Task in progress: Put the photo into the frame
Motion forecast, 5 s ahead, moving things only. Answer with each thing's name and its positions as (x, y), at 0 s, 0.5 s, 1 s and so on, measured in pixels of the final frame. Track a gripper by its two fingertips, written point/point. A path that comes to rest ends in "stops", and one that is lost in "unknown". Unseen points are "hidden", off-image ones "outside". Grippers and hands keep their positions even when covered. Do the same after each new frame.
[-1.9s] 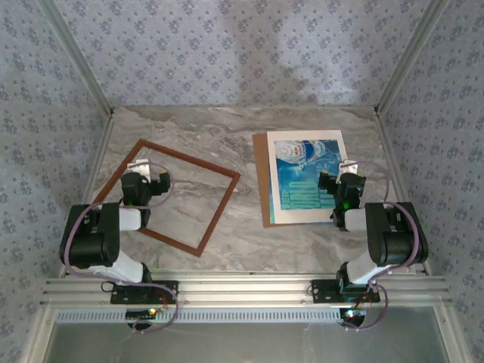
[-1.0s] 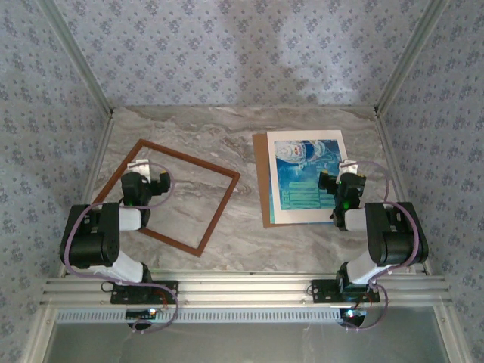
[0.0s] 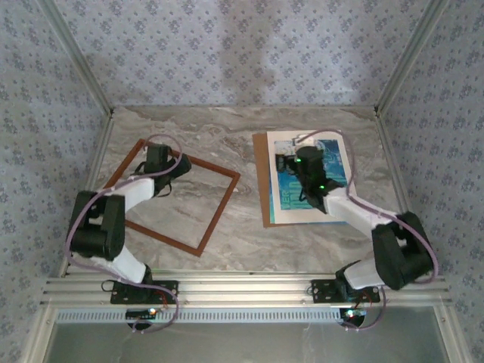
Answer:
brown wooden frame: (168, 193) (168, 193) (172, 190) (188, 181) stops
clear plastic sheet: (306, 176) (306, 176) (306, 176) (306, 176) (306, 176) (305, 176) (298, 177) (291, 177) (286, 177) stops
white mat board: (311, 175) (311, 175) (311, 175) (311, 175) (311, 175) (309, 176) (298, 176) (286, 177) (278, 177) stops
blue photo print: (310, 177) (310, 177) (310, 177) (310, 177) (310, 177) (308, 177) (297, 178) (287, 178) (278, 178) stops
robot's left gripper: (164, 172)/(184, 162) (173, 165)/(192, 156) (186, 157)/(200, 152) (220, 161)/(228, 161) (231, 167)/(237, 168) (226, 168)/(240, 172) (227, 159)/(244, 159) (231, 163)/(248, 162) (266, 163)/(283, 166) (267, 170)/(283, 173) (268, 170)/(284, 173)
robot's right gripper: (283, 153)/(311, 151) (256, 167)/(280, 158) (255, 171)/(279, 160) (284, 163)/(310, 160) (303, 166)/(329, 169) (301, 166)/(324, 172) (285, 172)/(303, 177) (289, 163)/(307, 169) (334, 172)/(354, 186) (333, 177)/(351, 190) (330, 176)/(342, 188)

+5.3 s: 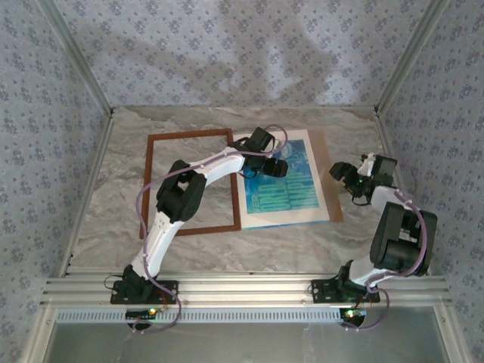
brown wooden frame: (191, 181) (191, 181) (191, 181) (191, 181) (192, 181) (193, 181) (220, 184) stops
clear plastic sheet: (287, 177) (288, 176) (290, 177) (291, 162) (291, 144) (291, 126) (296, 119) (247, 138) (208, 158) (212, 178) (214, 181)
white mat board: (278, 177) (278, 177) (278, 177) (279, 177) (279, 177) (279, 177) (309, 184) stops
blue photo print: (278, 178) (279, 178) (279, 178) (279, 178) (280, 178) (280, 178) (296, 182) stops
robot's left gripper: (268, 170)/(284, 173) (269, 170)/(284, 173) (269, 170)/(284, 173) (218, 155)/(235, 154) (132, 168)/(147, 156) (149, 166)/(159, 160) (177, 166)/(187, 162) (136, 162)/(150, 152) (102, 169)/(113, 153) (129, 169)/(142, 154) (139, 166)/(153, 153)
robot's right gripper: (331, 169)/(342, 180) (331, 167)/(340, 175) (337, 179)/(337, 180) (337, 151)/(337, 151) (312, 110)/(312, 110) (309, 111)/(309, 111) (306, 104)/(306, 104) (244, 110)/(244, 110) (211, 129)/(211, 129) (233, 163)/(233, 164) (239, 166)/(239, 166)

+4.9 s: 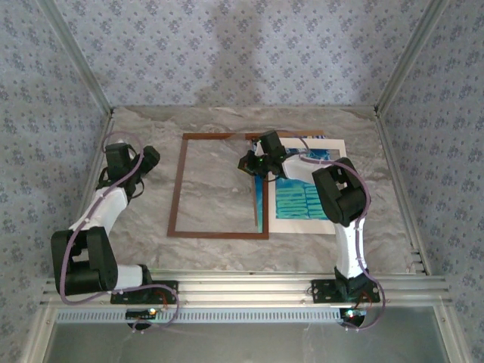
robot's left gripper: (138, 166)/(153, 153) (139, 167)/(154, 154) (142, 167)/(158, 154) (151, 165)/(168, 153) (153, 166)/(170, 153) (153, 167)/(170, 154) stops
robot's right gripper: (239, 167)/(239, 167) (237, 158)/(237, 158) (238, 157)/(239, 157) (243, 159)/(243, 159) (245, 163)/(246, 163) (246, 164)/(246, 164) (245, 165)/(245, 165) (247, 167)/(247, 167) stops

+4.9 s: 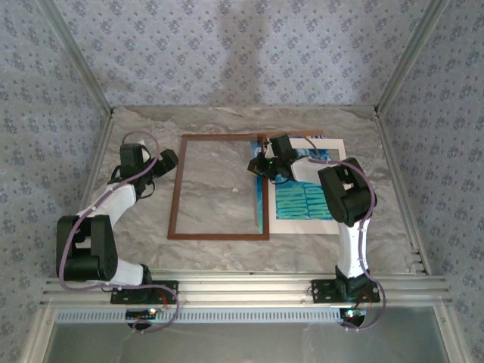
clear plastic sheet: (219, 184) (220, 185) (219, 185) (217, 185) (216, 184) (216, 183) (214, 182) (210, 176) (197, 164) (184, 156) (206, 178)
robot's left gripper: (156, 168)/(174, 157) (156, 169)/(174, 157) (157, 169)/(174, 157) (157, 170)/(175, 158) (157, 170)/(175, 158) (157, 170)/(175, 159) (157, 170)/(175, 159) (153, 170)/(172, 158) (130, 162)/(150, 147) (91, 154)/(109, 133) (110, 155)/(129, 135)
robot's right gripper: (248, 169)/(248, 169) (249, 170)/(249, 171) (249, 171)/(249, 171) (245, 168)/(246, 169) (245, 169)/(246, 169) (245, 168)/(245, 168) (242, 165)/(243, 165) (231, 155)/(231, 155) (208, 136)/(208, 136) (178, 117)/(178, 117) (222, 157)/(223, 157)

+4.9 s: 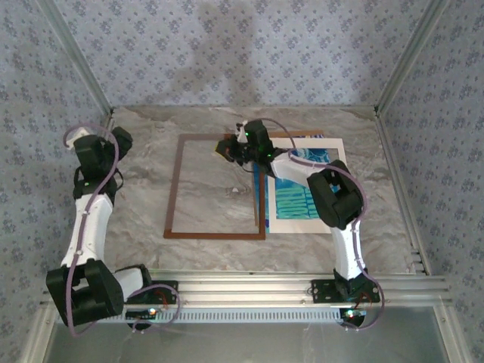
clear plastic sheet: (204, 176) (213, 184) (211, 181) (210, 179) (210, 179) (212, 181) (213, 182) stops
robot's left gripper: (102, 153)/(120, 133) (133, 160)/(153, 144) (138, 160)/(158, 145) (139, 160)/(159, 145) (142, 161)/(162, 147) (143, 161)/(163, 147) (144, 162)/(164, 148) stops
robot's right gripper: (214, 149)/(214, 149) (237, 169)/(237, 169) (237, 165)/(237, 165) (234, 159)/(234, 159) (234, 160)/(234, 160) (237, 164)/(238, 164) (239, 164)/(239, 164) (240, 167)/(241, 167) (240, 168)/(241, 168) (241, 170)/(241, 171) (242, 171)/(242, 171)

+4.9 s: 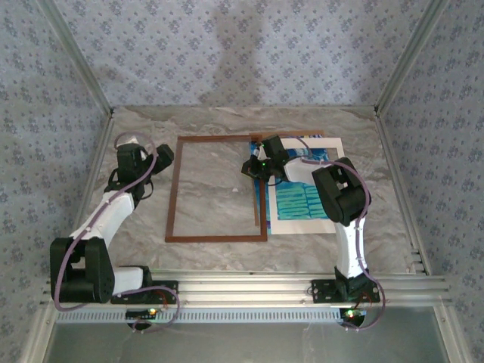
robot's left gripper: (146, 164)/(166, 150) (146, 164)/(167, 151) (148, 165)/(168, 152) (148, 165)/(168, 152) (149, 166)/(169, 152) (151, 167)/(171, 154) (155, 169)/(175, 156) (159, 166)/(178, 155) stops

